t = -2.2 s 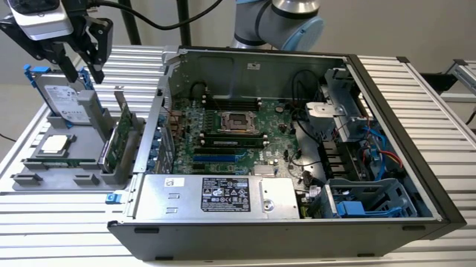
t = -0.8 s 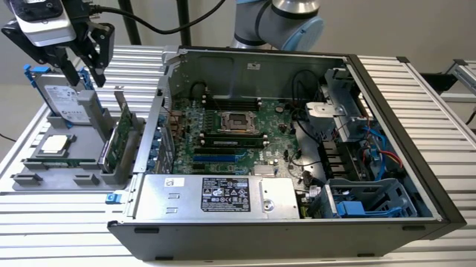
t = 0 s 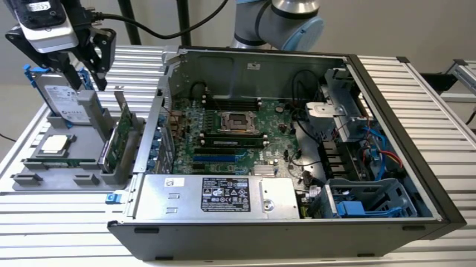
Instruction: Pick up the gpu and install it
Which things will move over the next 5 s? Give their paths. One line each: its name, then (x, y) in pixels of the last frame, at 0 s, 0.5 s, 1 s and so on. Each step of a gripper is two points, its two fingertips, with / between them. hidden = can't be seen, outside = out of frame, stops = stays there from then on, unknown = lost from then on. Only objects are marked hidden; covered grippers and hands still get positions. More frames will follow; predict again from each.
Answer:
gripper: (113, 83)/(60, 81) (114, 85)/(61, 83) (114, 86)/(62, 84) (114, 86)/(62, 84) (115, 87)/(62, 85) (115, 88)/(63, 86) (116, 90)/(64, 88) (116, 91)/(64, 89) (117, 92)/(65, 90) (117, 94)/(66, 92) (118, 96)/(67, 94)

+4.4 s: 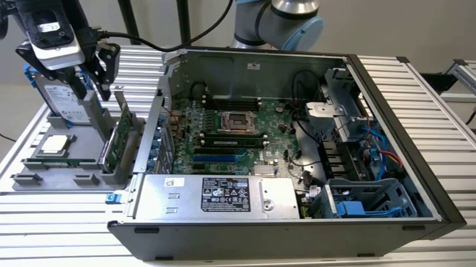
gripper: (117, 94)/(66, 92) (118, 95)/(67, 93) (118, 97)/(68, 95) (119, 98)/(68, 96) (119, 100)/(69, 98) (120, 101)/(70, 99) (120, 103)/(71, 101) (121, 104)/(72, 102) (121, 106)/(72, 103) stops

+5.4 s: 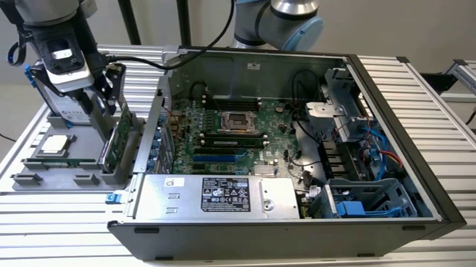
gripper: (122, 109)/(74, 107) (123, 110)/(75, 108) (123, 112)/(76, 110) (124, 113)/(77, 111) (124, 115)/(77, 113) (125, 116)/(78, 114) (125, 117)/(79, 115) (125, 118)/(79, 116) (126, 119)/(80, 117) stops

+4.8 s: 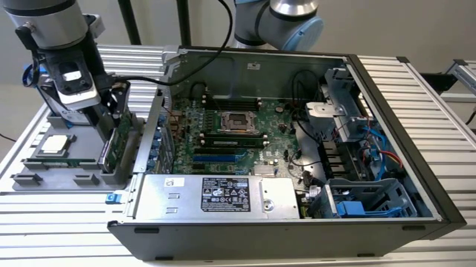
gripper: (126, 122)/(81, 119) (126, 123)/(81, 120) (127, 124)/(82, 121) (127, 125)/(82, 123) (127, 126)/(82, 124) (127, 127)/(83, 125) (128, 128)/(83, 126) stops

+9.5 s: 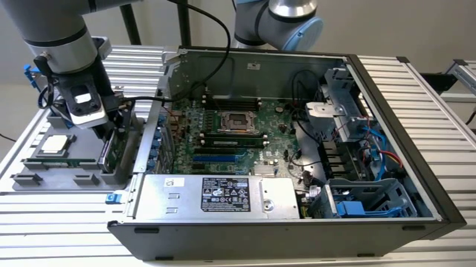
gripper: (131, 135)/(89, 132) (131, 135)/(89, 132) (131, 135)/(89, 133) (132, 135)/(89, 133) (132, 136)/(90, 133) (132, 136)/(90, 134) (132, 137)/(90, 134) (130, 137)/(92, 135) (113, 139)/(113, 139) stops

